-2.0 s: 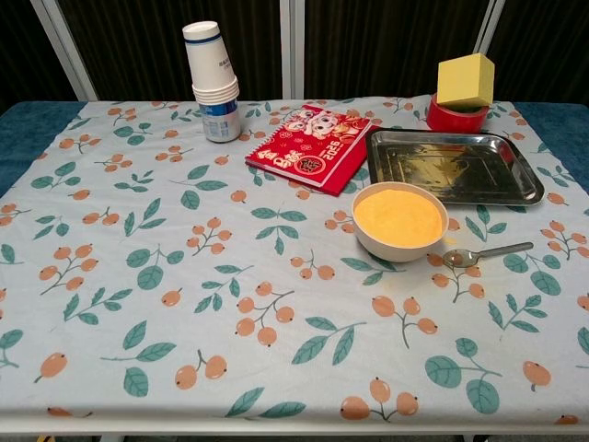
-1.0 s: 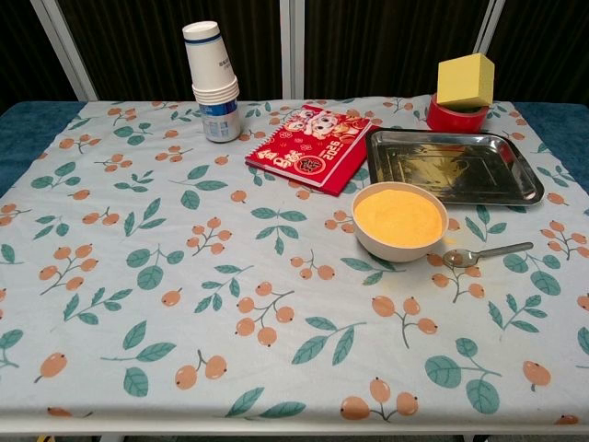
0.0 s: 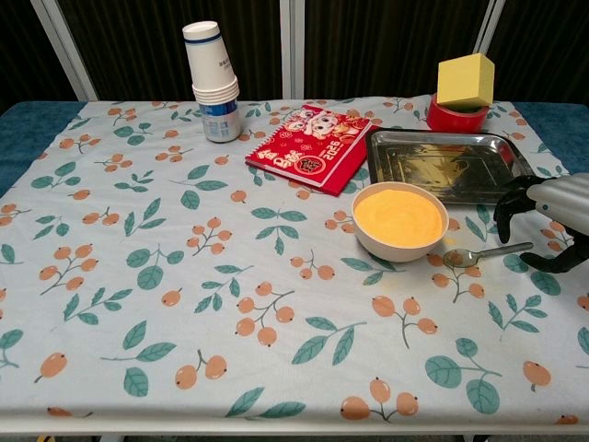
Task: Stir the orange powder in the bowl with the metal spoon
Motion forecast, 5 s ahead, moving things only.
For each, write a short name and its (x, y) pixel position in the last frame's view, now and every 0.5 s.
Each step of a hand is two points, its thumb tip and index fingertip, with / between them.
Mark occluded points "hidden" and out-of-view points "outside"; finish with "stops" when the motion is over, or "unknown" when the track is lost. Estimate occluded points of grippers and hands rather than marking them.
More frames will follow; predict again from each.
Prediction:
metal spoon: (485, 254) (485, 254) (490, 250) (481, 185) (421, 196) (409, 202) (409, 202) (409, 202) (408, 202) (406, 204) (410, 192)
five-fingered robot hand: (522, 257)/(504, 240) (507, 258)/(494, 245) (505, 249)/(493, 241) (497, 181)/(485, 174) (441, 191)/(423, 176) (437, 197)/(408, 166) (450, 180)/(428, 159) (439, 200)/(423, 185) (431, 201)/(420, 192) (425, 200)/(415, 194) (430, 186)/(420, 180)

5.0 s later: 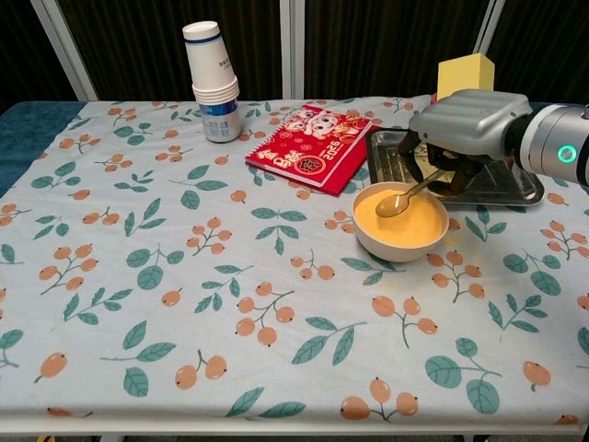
metal spoon: (410, 192) (423, 172) (407, 182) (399, 194) (413, 179) (401, 194) (401, 191) (399, 182) (394, 182) (397, 174) (397, 172)
five-fingered robot hand: (430, 186)/(420, 180) (435, 150)/(424, 149) (416, 162)/(403, 161) (407, 175)/(394, 173) (423, 156)/(410, 154) (410, 176)/(397, 174) (415, 172)/(404, 167) (415, 163)/(404, 160) (406, 163)/(393, 159) (405, 159)/(391, 157) (404, 157)/(390, 156)

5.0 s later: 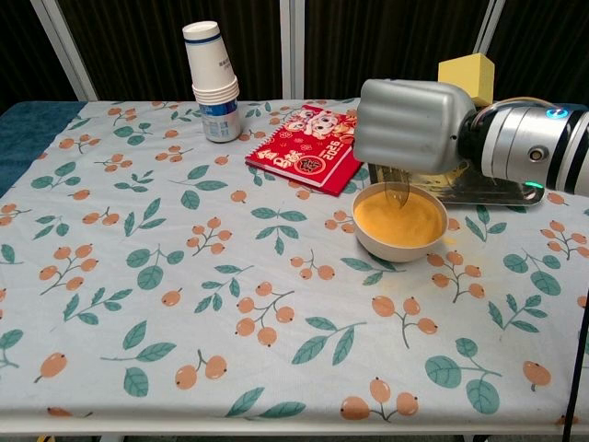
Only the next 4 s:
metal spoon: (397, 172) (382, 185) (406, 169) (411, 161) (417, 162) (444, 142) (463, 177) stops
five-fingered robot hand: (404, 157)/(390, 156) (389, 170)/(375, 168) (411, 157)/(399, 155) (417, 147)/(404, 146) (430, 141)/(417, 137) (466, 134)/(457, 129) (482, 167)/(471, 148) (490, 145)/(480, 122) outside

